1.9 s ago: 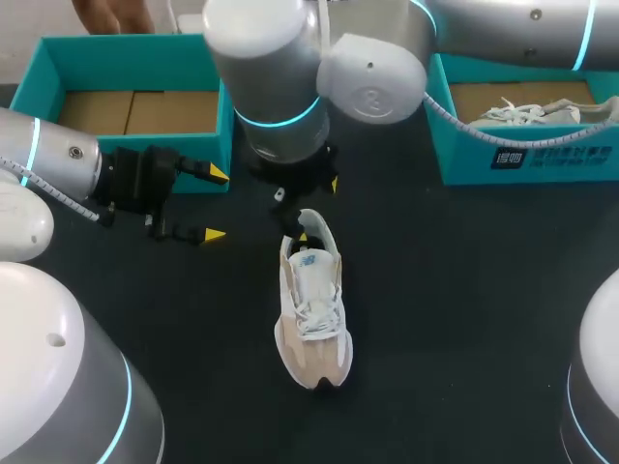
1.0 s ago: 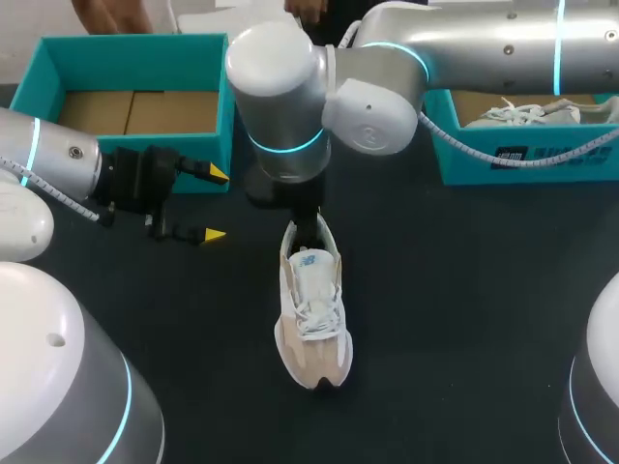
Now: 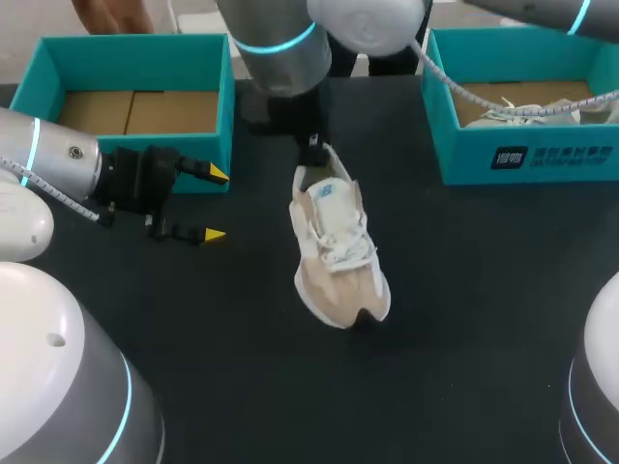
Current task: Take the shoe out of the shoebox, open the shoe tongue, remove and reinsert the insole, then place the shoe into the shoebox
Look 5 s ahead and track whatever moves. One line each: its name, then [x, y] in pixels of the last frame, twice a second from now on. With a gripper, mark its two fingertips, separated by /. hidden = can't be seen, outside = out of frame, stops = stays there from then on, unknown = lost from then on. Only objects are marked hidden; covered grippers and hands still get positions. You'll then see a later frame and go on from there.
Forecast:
beige and white sneaker: [339, 241] [356, 214] [377, 188] [420, 160] [466, 131] [518, 100] [544, 84] [563, 71] [582, 59] [578, 49] [569, 41]
robot's right gripper: [325, 175]/[326, 170] [340, 130]/[340, 125] [372, 104]/[373, 99] [431, 71]/[432, 66] [438, 72]/[439, 67] [489, 40]/[490, 35] [560, 9]/[560, 5] [564, 2]/outside outside outside outside

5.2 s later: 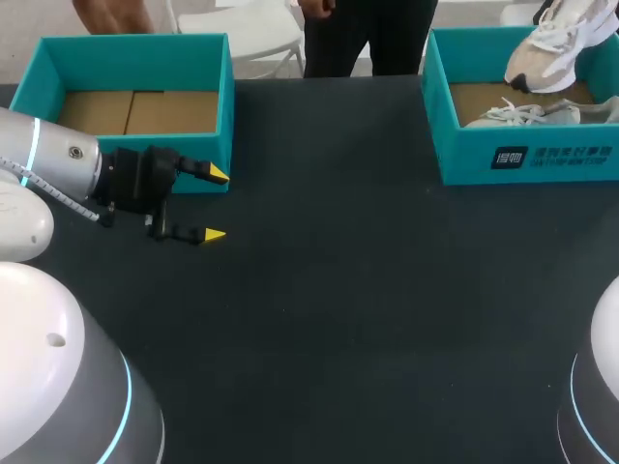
beige and white sneaker: [565, 38] [552, 26] [544, 19] [544, 24] [540, 39] [534, 59] [530, 73] [526, 82] stops
robot's right gripper: outside outside outside outside [617, 24]/outside [606, 47]/[611, 46] [598, 62]/[603, 61] [593, 78]/[598, 78] [592, 88]/[596, 87] [578, 81]/[609, 80] [572, 58]/[617, 59]

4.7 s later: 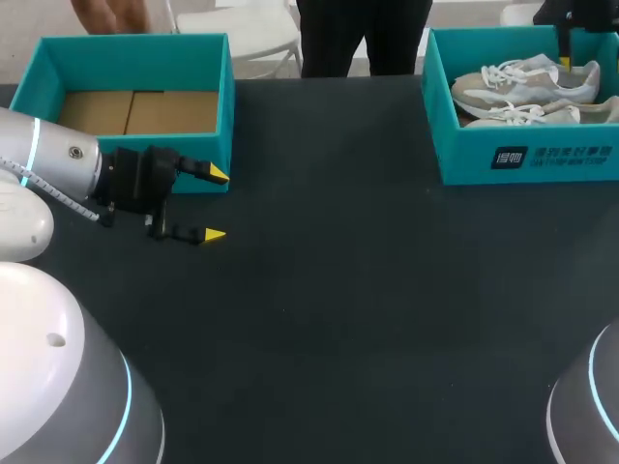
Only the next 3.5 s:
robot's left gripper: [225, 187]/[223, 236] [225, 187]/[223, 236] [225, 187]/[223, 236] [211, 157]/[221, 201] [175, 135]/[202, 163] [167, 146]/[207, 158] [159, 157]/[205, 152] [152, 157]/[201, 142]
robot's right gripper: [572, 72]/[615, 72] [573, 52]/outside [571, 51]/outside [562, 63]/[614, 67] [539, 77]/[592, 77] [542, 88]/[596, 90] [537, 94]/[591, 97] [539, 104]/[594, 109]

